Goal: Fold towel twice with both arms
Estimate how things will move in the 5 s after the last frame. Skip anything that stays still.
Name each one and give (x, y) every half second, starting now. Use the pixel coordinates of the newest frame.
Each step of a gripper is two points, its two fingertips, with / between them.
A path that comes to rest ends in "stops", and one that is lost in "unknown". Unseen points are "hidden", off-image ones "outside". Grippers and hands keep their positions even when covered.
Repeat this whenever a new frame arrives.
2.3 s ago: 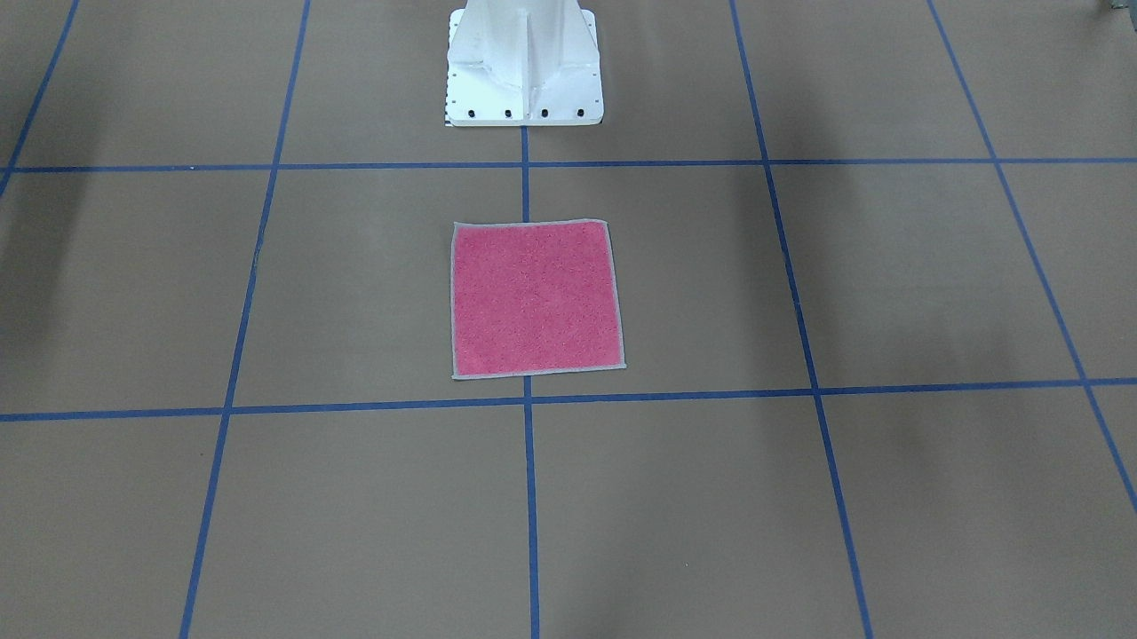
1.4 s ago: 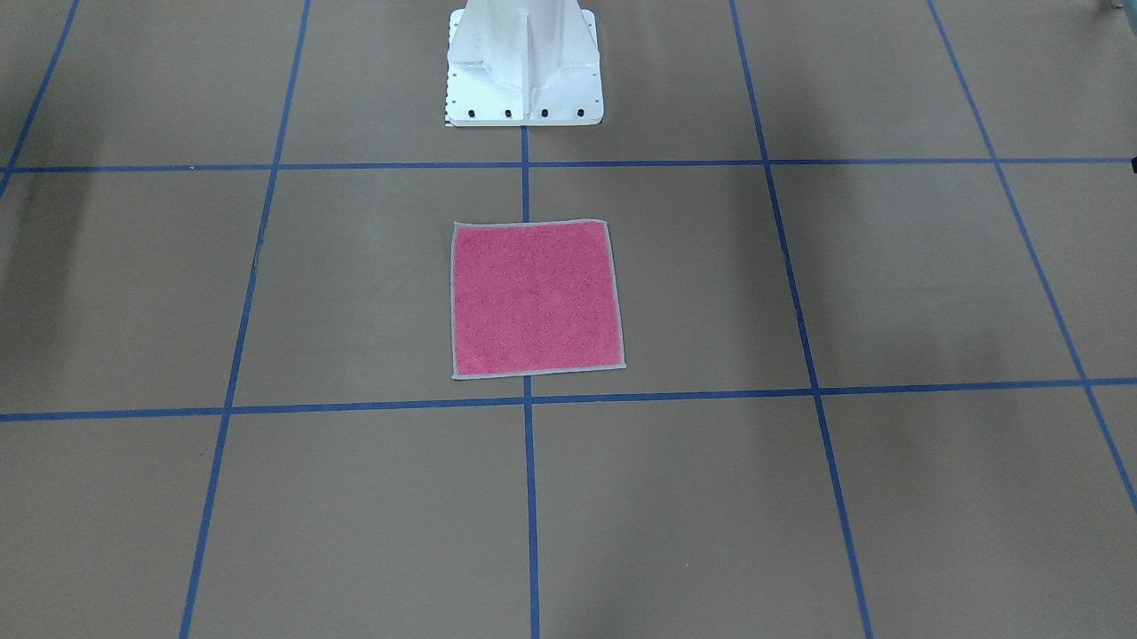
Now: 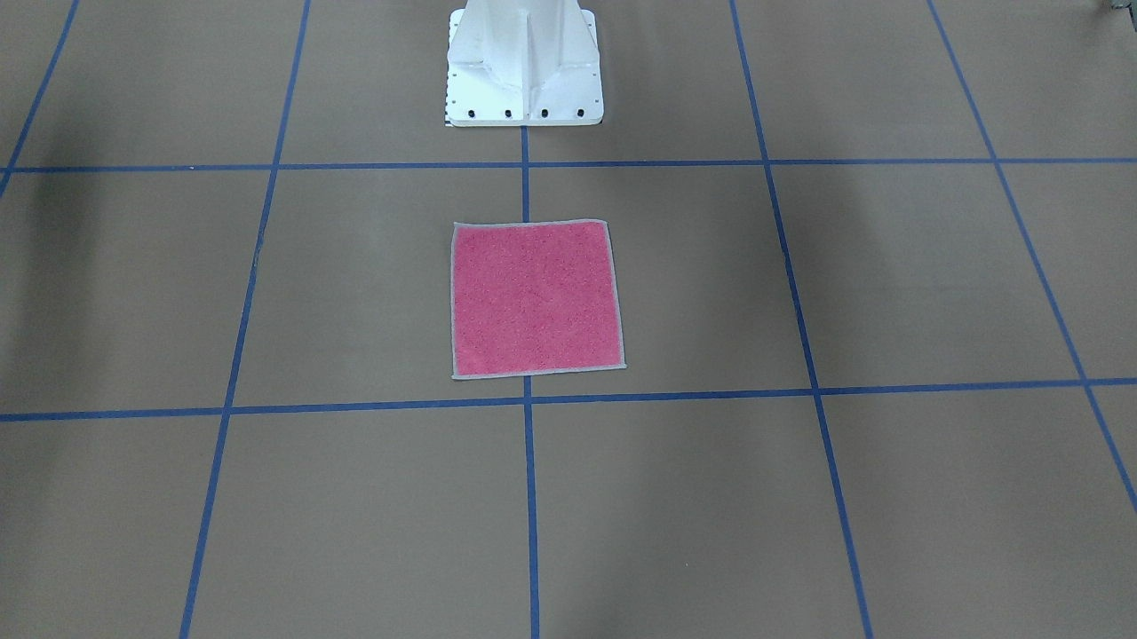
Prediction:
robot's left gripper: outside (1047, 272)/(976, 243) (876, 268)/(817, 247) (753, 263)/(698, 256) (677, 243)/(626, 243) (648, 230)/(599, 230) (643, 226)/(594, 226) (646, 226)/(597, 227) (648, 226)/(599, 227) (646, 226)/(598, 226) (626, 218)/(580, 220)
robot's right gripper: outside outside (183, 254)/(117, 255) (309, 245)/(260, 234) (389, 237)/(349, 221) (457, 250)/(419, 232) (473, 242)/(437, 222) (468, 239)/(445, 224) (468, 237)/(450, 224) (460, 232)/(460, 232) (459, 235)/(459, 235)

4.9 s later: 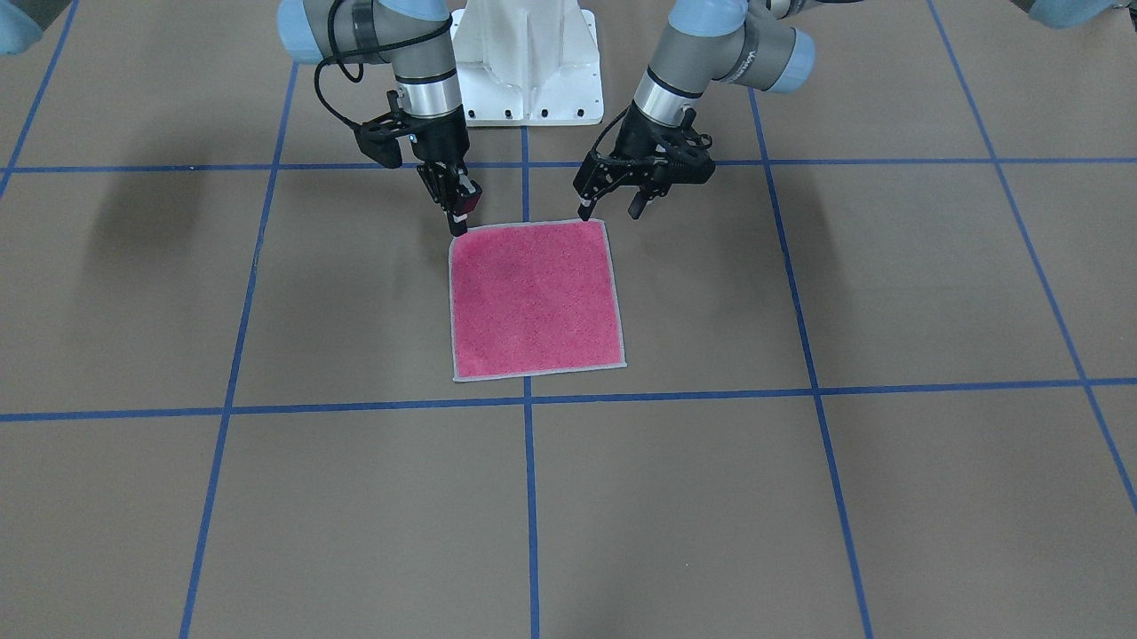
robot's left gripper: (630, 218)/(583, 219) (613, 223)/(574, 225) (611, 229)/(579, 231) (611, 230)/(579, 232) (612, 234)/(580, 237) (604, 237)/(573, 239) (604, 238)/(573, 240) (598, 236)/(567, 237) (594, 233)/(564, 232) (592, 232)/(566, 230) (596, 233)/(573, 231)

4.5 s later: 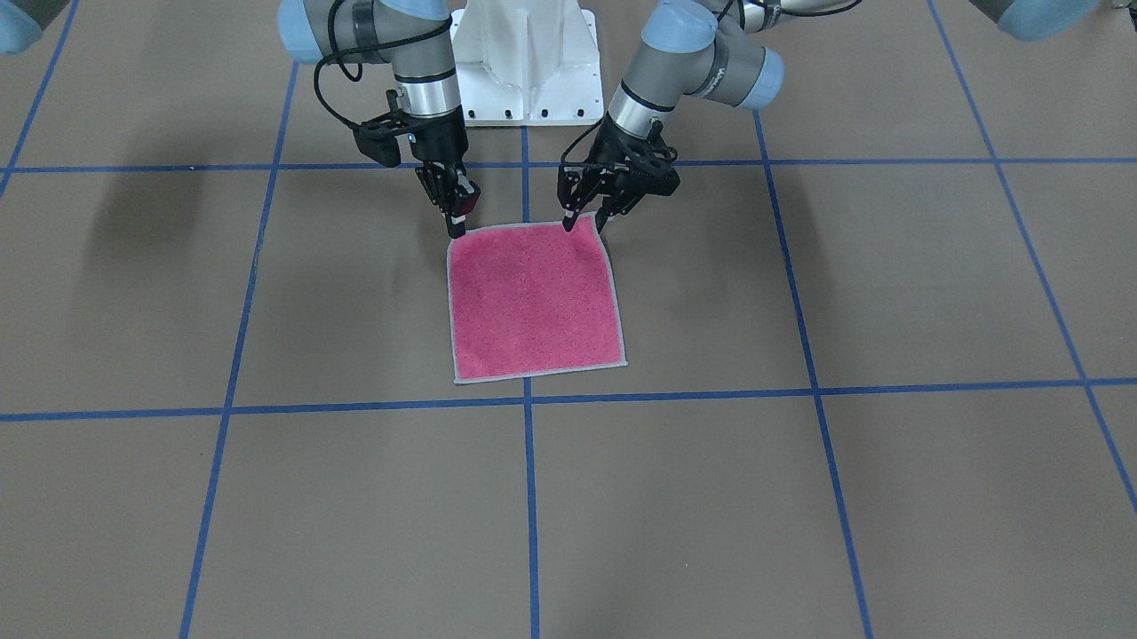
pink and grey towel: (533, 300) (533, 300) (533, 300) (533, 300) (533, 300) (533, 299) (533, 298) (533, 298) (532, 293) (530, 277) (528, 262)
robot's left gripper: (592, 232)/(566, 230) (596, 233)/(573, 231) (595, 228)/(574, 226) (593, 227)/(576, 225) (598, 227)/(582, 226) (596, 224)/(581, 222) (593, 219)/(578, 217) (585, 215)/(582, 214) (582, 205)/(582, 205) (581, 187)/(581, 187) (586, 196)/(585, 196)
robot's right gripper: (457, 237)/(457, 237) (457, 237)/(457, 237) (458, 237)/(457, 237) (457, 238)/(457, 238) (458, 238)/(457, 237) (458, 238)/(457, 237) (458, 238)/(458, 238) (457, 238)/(457, 238) (457, 238)/(456, 238) (453, 203)/(452, 203) (455, 185)/(455, 185)

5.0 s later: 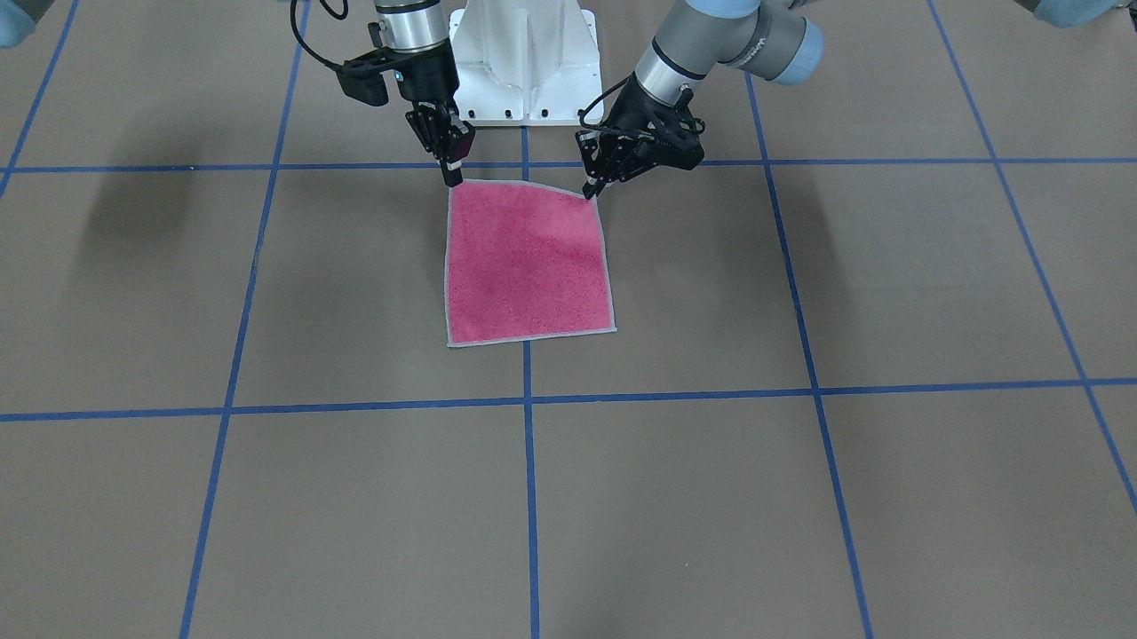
pink and grey towel: (528, 261) (528, 271) (528, 281) (528, 291) (528, 295) (528, 299) stops
robot's left gripper: (586, 198)/(586, 198) (585, 209)/(585, 209) (582, 236)/(582, 236) (592, 257)/(591, 257) (591, 276)/(591, 276) (591, 287)/(591, 287) (597, 294)/(596, 294) (604, 304)/(603, 304) (600, 305)/(599, 305) (614, 307)/(582, 307) (626, 294)/(571, 292)
robot's right gripper: (455, 186)/(455, 186) (449, 210)/(449, 210) (449, 237)/(449, 237) (448, 260)/(448, 260) (437, 277)/(437, 277) (441, 284)/(441, 284) (448, 300)/(448, 299) (456, 306)/(456, 306) (455, 313)/(455, 313) (457, 328)/(438, 314) (457, 315)/(407, 295)

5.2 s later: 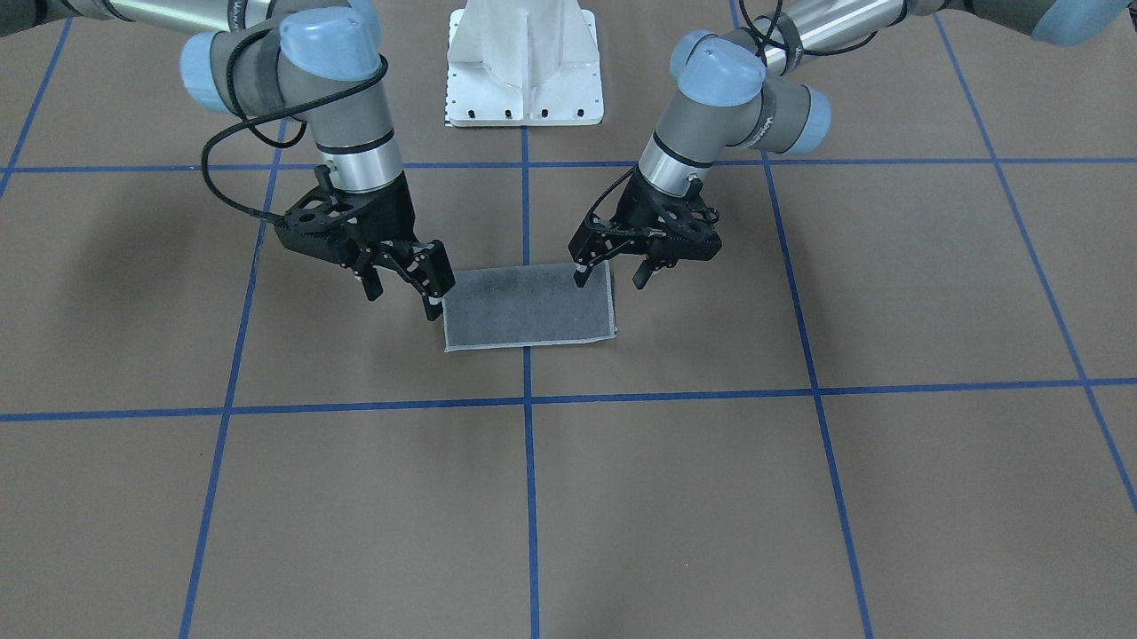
pink and grey towel: (528, 307) (528, 307) (528, 307) (528, 307) (528, 307) (528, 307) (529, 307) (530, 306) (531, 305) (581, 299) (607, 294)
robot's left gripper: (634, 287)/(579, 285) (644, 266)/(595, 270) (627, 259)/(589, 268) (614, 265)/(588, 274) (613, 267)/(588, 277) (608, 267)/(587, 275) (604, 265)/(587, 271) (596, 268)/(593, 268) (598, 269)/(597, 269) (649, 265)/(648, 265) (685, 261)/(684, 261)
robot's right gripper: (434, 318)/(379, 299) (334, 338)/(263, 327) (270, 339)/(193, 338) stops

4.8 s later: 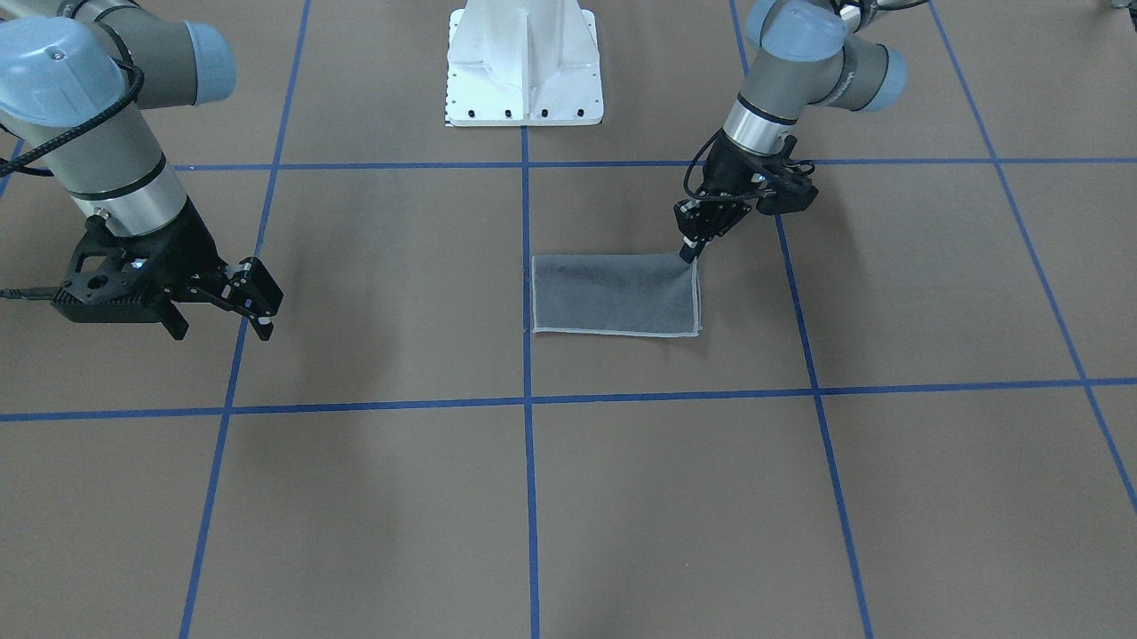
pink and grey towel: (615, 295) (598, 293) (581, 292) (567, 291) (564, 291) stops
robot's left gripper: (685, 261)/(685, 261) (648, 260)/(647, 260) (577, 267)/(577, 267) (542, 258)/(541, 258) (521, 261)/(519, 261) (548, 263)/(500, 261) (627, 271)/(565, 266) (815, 259)/(747, 246) (1024, 253)/(948, 235) outside/(1111, 226) outside
robot's right gripper: (266, 335)/(188, 335) (266, 335)/(188, 335) (267, 335)/(188, 335) (267, 336)/(188, 335) (266, 336)/(188, 335) (262, 338)/(183, 338) (175, 342)/(89, 345) outside outside outside outside

